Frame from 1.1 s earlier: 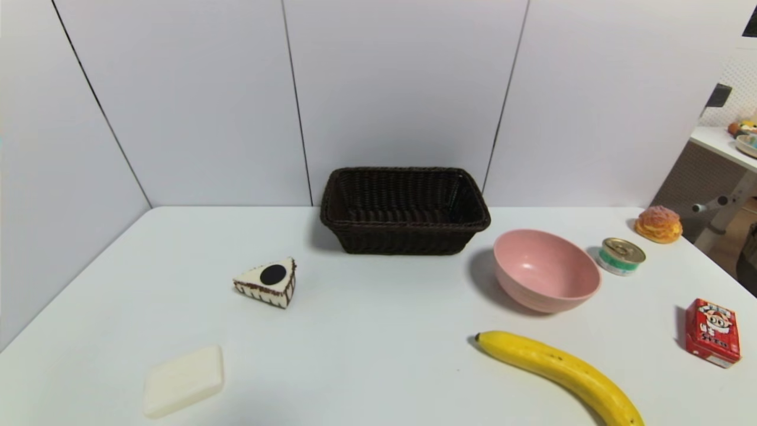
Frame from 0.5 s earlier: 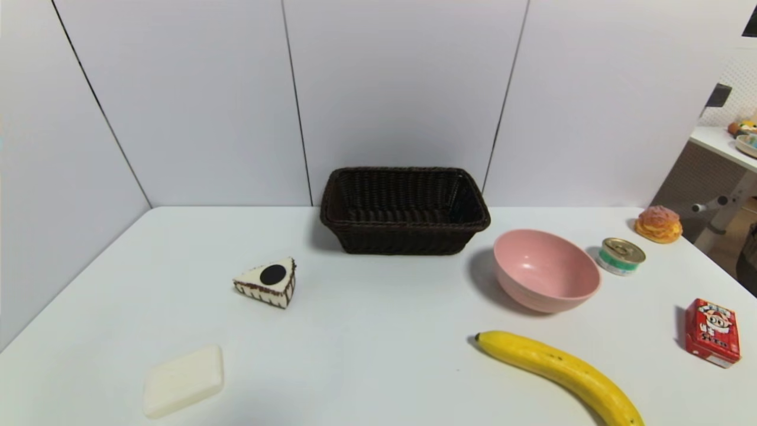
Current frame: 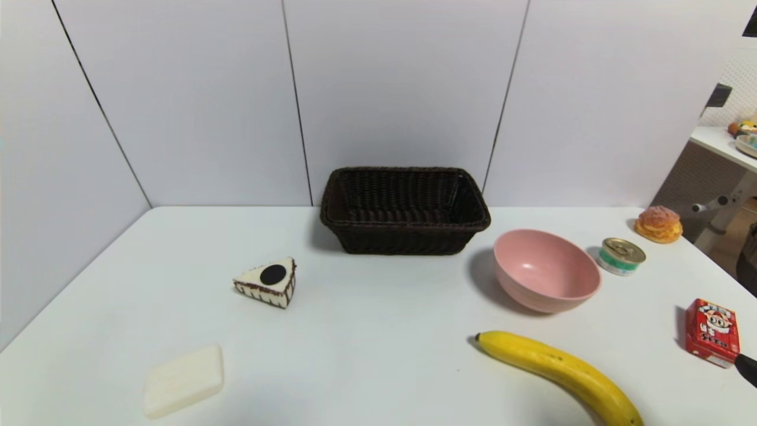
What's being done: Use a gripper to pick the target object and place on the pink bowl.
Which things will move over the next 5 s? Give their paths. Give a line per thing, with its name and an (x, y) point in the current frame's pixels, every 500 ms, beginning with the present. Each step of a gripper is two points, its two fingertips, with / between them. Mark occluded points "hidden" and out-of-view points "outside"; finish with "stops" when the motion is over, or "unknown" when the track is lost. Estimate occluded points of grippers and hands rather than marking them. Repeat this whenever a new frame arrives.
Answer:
yellow banana: (565, 372) (565, 372) (565, 372) (565, 372) (566, 370) (567, 367) (568, 364) (567, 329) (567, 284) (568, 242) (558, 248)
robot's right gripper: (736, 356)/outside (627, 366)/(668, 311) (595, 400)/(634, 349) (557, 388)/(596, 344) (550, 388)/(587, 343) (553, 388)/(585, 348) (567, 376)/(576, 365) (567, 352)/(577, 341) (553, 264)/(563, 255) (565, 247)/(575, 241) (556, 257)/(566, 252)

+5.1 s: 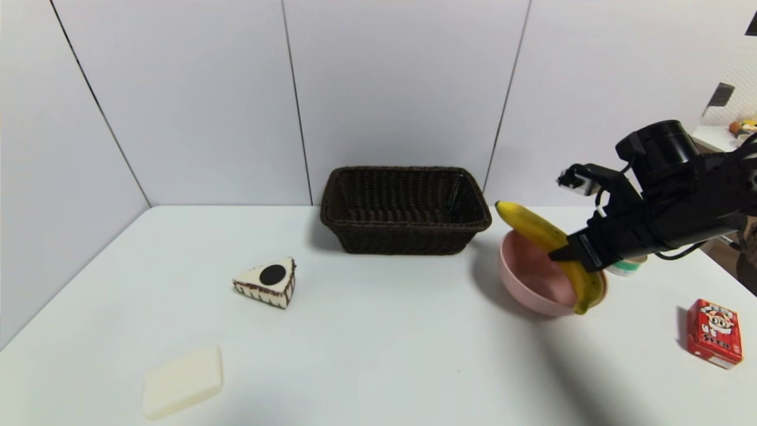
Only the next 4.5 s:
yellow banana: (557, 248) (562, 260) (565, 266) stops
pink bowl: (551, 273) (564, 279) (571, 283) stops
robot's right gripper: (556, 258)/(566, 253) (549, 266)/(571, 254) (542, 260)/(575, 242) (555, 253)/(595, 232) (613, 235)/(666, 210) (686, 251)/outside outside outside outside outside

